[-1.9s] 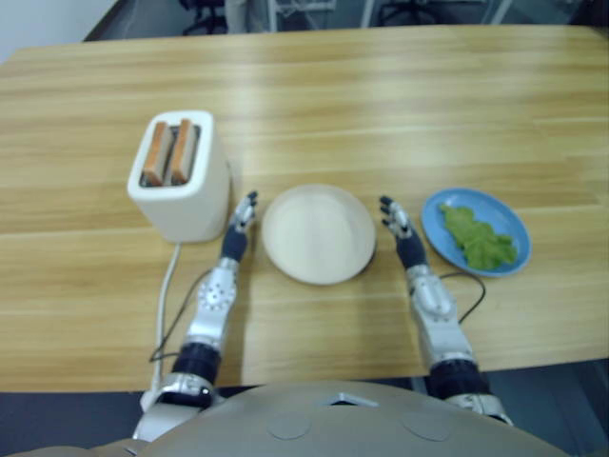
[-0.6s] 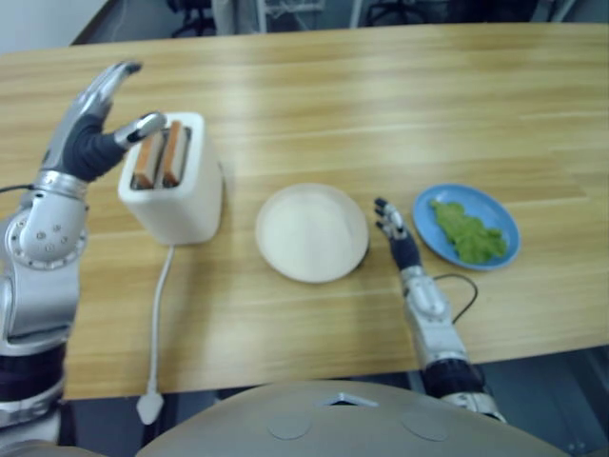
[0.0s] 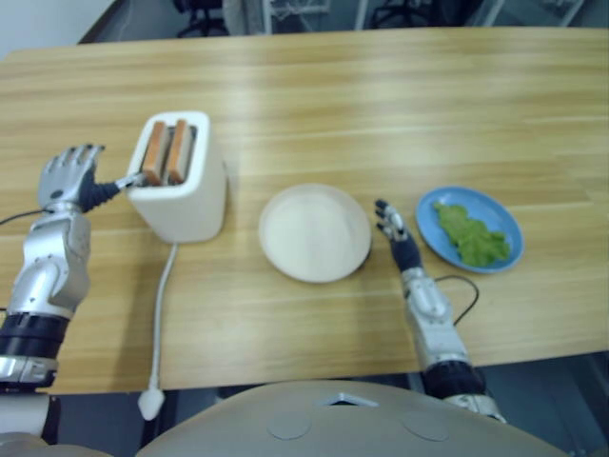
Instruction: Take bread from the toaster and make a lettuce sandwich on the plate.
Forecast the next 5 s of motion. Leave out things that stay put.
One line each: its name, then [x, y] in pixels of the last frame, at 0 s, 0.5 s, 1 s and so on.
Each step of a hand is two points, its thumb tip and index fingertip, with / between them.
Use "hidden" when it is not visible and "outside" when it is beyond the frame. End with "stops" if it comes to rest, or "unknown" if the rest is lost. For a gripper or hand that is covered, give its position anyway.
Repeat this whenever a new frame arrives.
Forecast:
bread slice: [159, 163] [161, 164] [163, 165] [162, 165] [159, 165] [156, 164] [149, 161] [191, 165] [266, 172] [309, 208] [322, 236]
left robot hand: [144, 177]/[103, 147] [158, 178]/[118, 145] [172, 178]/[133, 143] [173, 177]/[133, 141] [170, 175]/[128, 140] [165, 173]/[125, 139] [151, 166]/[127, 146] [189, 162]/[173, 145] [261, 158]/[249, 138] [303, 189]/[295, 170] [312, 209]/[304, 174]

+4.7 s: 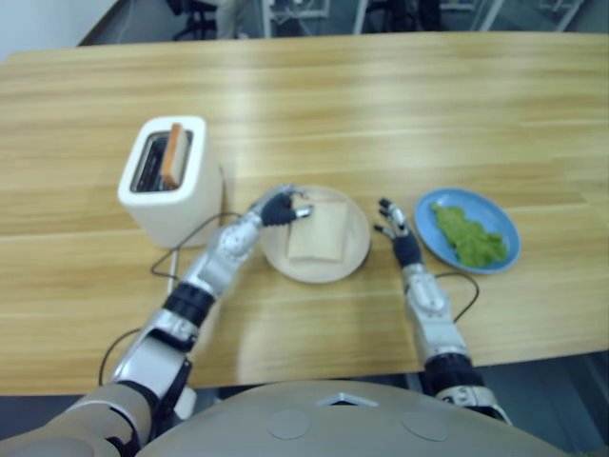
bread slice: [318, 230] [325, 239] [332, 247] stops
green lettuce leaf: [470, 237] [472, 237] [473, 237] [476, 236] [476, 235] [473, 233] [477, 234] [492, 240] [505, 230] [493, 210] [384, 219]
beige plate: [315, 234] [321, 238] [327, 242] stops
blue plate: [467, 230] [469, 230] [471, 230] [474, 230] [474, 229] [473, 228] [481, 231] [505, 239] [515, 242] stops
left robot hand: [312, 209]/[305, 193] [312, 209]/[303, 160] [307, 208]/[298, 138] [284, 201]/[283, 156] [271, 197]/[274, 169] [274, 199]/[277, 172] stops
right robot hand: [375, 227]/[381, 201] [379, 227]/[380, 201] [393, 229]/[393, 203] [449, 243]/[462, 208] [480, 252]/[499, 212] [471, 255]/[490, 215] [468, 253]/[484, 219] [476, 246]/[482, 225] [486, 230]/[490, 212] [476, 207]/[482, 186] [370, 216]/[376, 196]

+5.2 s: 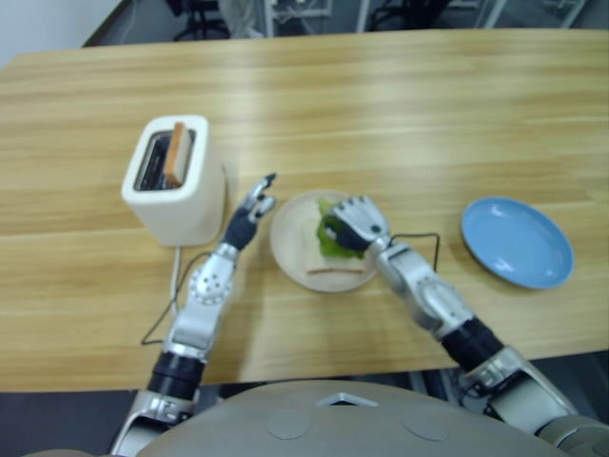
bread slice: [180, 164] [179, 164] [178, 164] [178, 164] [177, 165] [177, 163] [174, 161] [172, 160] [160, 123] [197, 87] [298, 179]
green lettuce leaf: [340, 232] [336, 236] [332, 240] stops
left robot hand: [273, 200]/[275, 174] [273, 201]/[275, 175] [274, 202]/[275, 176] [263, 185]/[255, 146] [233, 154]/[206, 94] [204, 173]/[168, 139] [194, 171]/[157, 137] [176, 168]/[155, 145] [155, 125]/[135, 102] [184, 94]/[159, 66] [284, 170]/[270, 152]
right robot hand: [327, 228]/[332, 208] [328, 231]/[334, 198] [328, 234]/[336, 187] [352, 224]/[365, 172] [398, 200]/[421, 155] [394, 206]/[418, 162] [393, 208]/[418, 165] [394, 210]/[418, 168] [394, 211]/[419, 169] [391, 213]/[416, 170] [406, 201]/[436, 156]

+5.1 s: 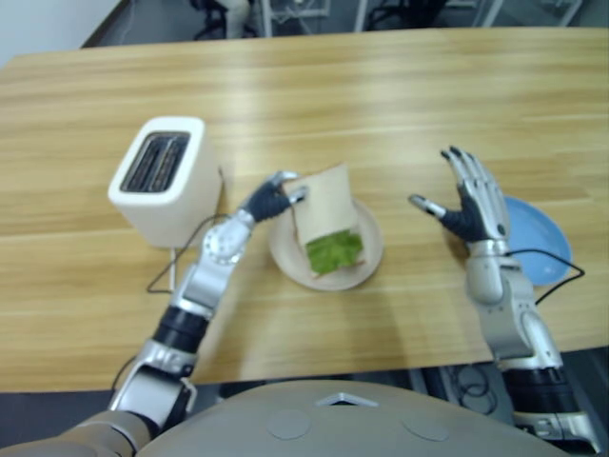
bread slice: [328, 245] [330, 245] [331, 245] [332, 245] [330, 245] [322, 241] [306, 247] stops
bread slice: [321, 204] [341, 230] [339, 235] [337, 239] [334, 241] [324, 236] [306, 245] [306, 245] [308, 244] stops
green lettuce leaf: [329, 241] [331, 242] [331, 243] [331, 243] [329, 243] [320, 239] [304, 246] [303, 247] [304, 247] stops
beige plate: [326, 240] [327, 240] [328, 240] [328, 241] [326, 241] [318, 237] [303, 242] stops
left robot hand: [307, 190]/[296, 175] [324, 213]/[317, 201] [322, 218]/[315, 205] [320, 223]/[313, 210] [317, 226]/[309, 212] [308, 222]/[299, 208] [312, 227]/[284, 201] [300, 201]/[275, 154] [290, 195]/[269, 133] [249, 223]/[247, 199] [243, 312]/[250, 305]
right robot hand: [410, 198]/[442, 152] [409, 200]/[441, 155] [381, 237]/[399, 186] [353, 274]/[358, 218] [334, 303]/[329, 245] [327, 296]/[322, 243] [311, 312]/[304, 255] [314, 313]/[307, 255] [329, 289]/[330, 209] [365, 279]/[368, 241] [355, 334]/[347, 320]

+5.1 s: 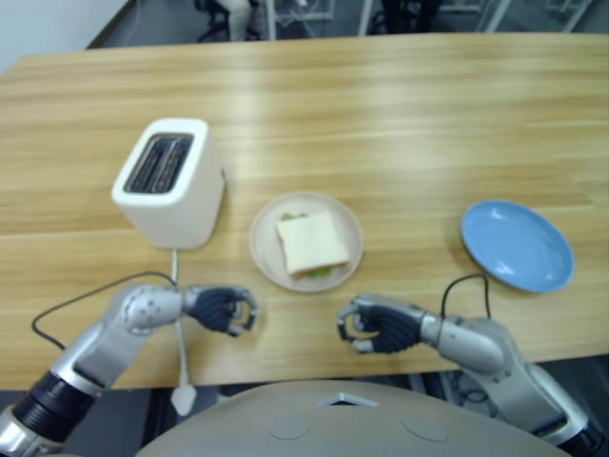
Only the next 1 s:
bread slice: [310, 247] [307, 245] [301, 197]
bread slice: [312, 244] [310, 242] [303, 192]
green lettuce leaf: [308, 246] [305, 245] [300, 197]
beige plate: [306, 241] [304, 239] [296, 191]
blue plate: [517, 246] [513, 243] [507, 237]
left robot hand: [242, 330]/[250, 327] [262, 316]/[269, 312] [269, 247]/[276, 240]
right robot hand: [353, 345]/[343, 336] [346, 307]/[339, 300] [327, 246]/[322, 238]

